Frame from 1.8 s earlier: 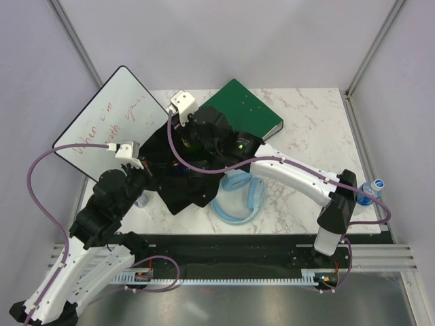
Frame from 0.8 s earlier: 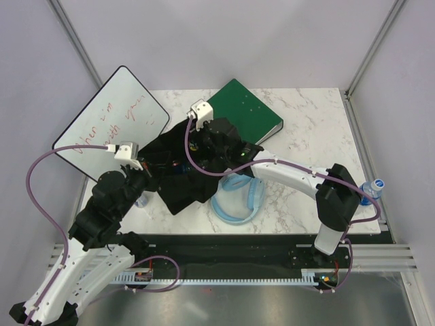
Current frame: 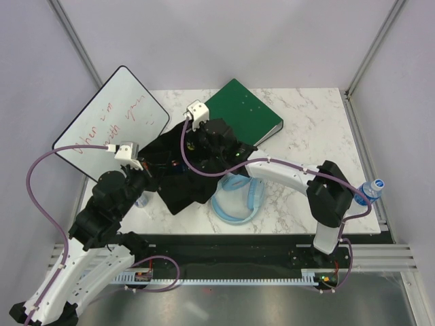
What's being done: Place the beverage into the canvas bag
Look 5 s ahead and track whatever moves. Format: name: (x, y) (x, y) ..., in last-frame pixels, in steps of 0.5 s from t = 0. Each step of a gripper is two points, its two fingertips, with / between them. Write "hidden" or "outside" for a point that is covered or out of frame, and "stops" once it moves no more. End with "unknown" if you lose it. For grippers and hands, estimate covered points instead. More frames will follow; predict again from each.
robot's right gripper: (186, 130)/(192, 126) (184, 132)/(190, 127) (185, 137)/(190, 133) (185, 141)/(190, 137) (186, 141)/(193, 136) (182, 139)/(195, 130) (183, 126)/(198, 116) (268, 112)/(287, 119) (346, 147)/(360, 161) (373, 167)/(383, 182) (377, 178)/(386, 192)

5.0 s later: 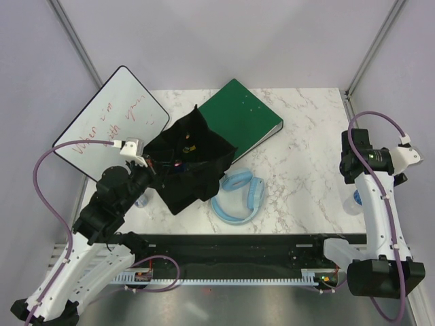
water bottle with blue label: (364, 197) (364, 197) (364, 197) (364, 197) (340, 156) (275, 114) (202, 120) (207, 142) (214, 148) (210, 155) (204, 153)
robot's right gripper: (377, 177)/(386, 192) (376, 179)/(386, 195) (376, 180)/(384, 195) (375, 181)/(380, 186) (351, 141)/(359, 144) (289, 90)/(297, 89) (209, 91)/(216, 88) (206, 122)/(212, 118) (214, 131)/(220, 127) (207, 146)/(213, 141) (200, 146)/(206, 141)

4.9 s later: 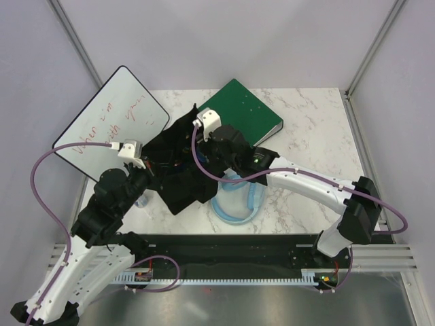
water bottle with blue label: (204, 153) (203, 151) (200, 151) (197, 151) (194, 151) (190, 150) (185, 148) (183, 150) (182, 152) (198, 151) (202, 151)
robot's right gripper: (201, 146)/(207, 141) (198, 143)/(204, 139) (193, 141)/(199, 137) (189, 137)/(195, 133) (188, 137)/(194, 132) (188, 136)/(194, 132) (177, 134)/(183, 129) (176, 135)/(181, 131) (176, 135)/(182, 130) (198, 131)/(204, 127) (199, 137)/(205, 133)

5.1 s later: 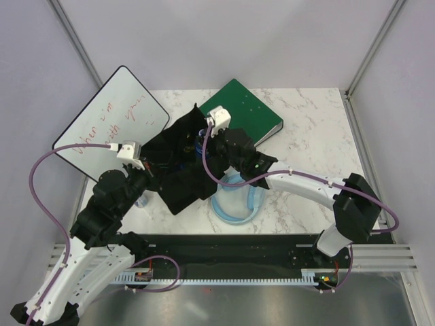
water bottle with blue label: (202, 151) (193, 147) (189, 146) (180, 147) stops
robot's left gripper: (167, 165)/(167, 165) (167, 165)/(167, 165) (167, 164)/(167, 164) (165, 164)/(165, 164) (165, 165)/(165, 165) (165, 164)/(165, 164) (154, 166)/(168, 166) (131, 168)/(151, 162) (115, 187)/(134, 169) (123, 194)/(139, 176) (125, 202)/(139, 184)
robot's right gripper: (199, 137)/(205, 133) (185, 129)/(191, 124) (182, 128)/(188, 124) (171, 129)/(176, 124) (169, 137)/(174, 131) (171, 144)/(186, 129) (192, 126)/(210, 115) (202, 137)/(219, 127) (213, 131)/(230, 122) (215, 132)/(232, 122) (216, 134)/(232, 124)

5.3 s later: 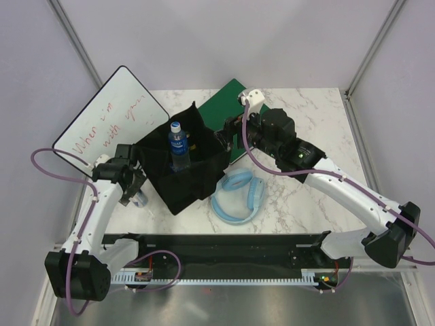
silver and blue can: (139, 198) (133, 196) hidden (168, 102) (182, 133) hidden hidden hidden hidden hidden hidden
robot's left gripper: (127, 201)/(138, 186) (125, 202)/(135, 190) (85, 162)/(100, 150) (113, 104)/(131, 99) (175, 135)/(191, 139) (190, 147)/(205, 152) (196, 154)/(210, 159) (199, 159)/(213, 164) (196, 163)/(210, 167) (191, 173)/(205, 176) (189, 176)/(203, 178)
robot's right gripper: (216, 133)/(232, 123) (217, 133)/(233, 123) (212, 139)/(227, 129) (213, 138)/(228, 130) (222, 138)/(222, 138) (218, 138)/(218, 138) stops

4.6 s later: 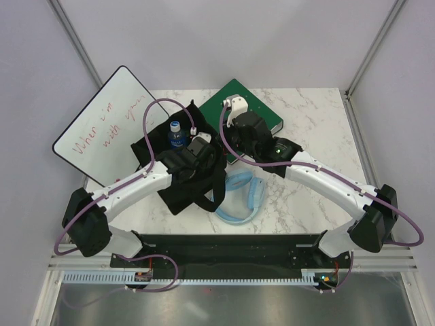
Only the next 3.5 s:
robot's left gripper: (190, 174)/(204, 177) (189, 175)/(203, 178) (188, 177)/(202, 179) (184, 160)/(207, 163) (173, 138)/(198, 141) (159, 136)/(185, 141) (140, 144)/(163, 151) (136, 149)/(160, 157)
robot's right gripper: (218, 138)/(218, 138) (218, 138)/(218, 138) (217, 138)/(217, 138) (217, 137)/(217, 137) (214, 137)/(218, 136) (207, 128)/(229, 120) (247, 123)/(271, 119) (249, 125)/(274, 124)

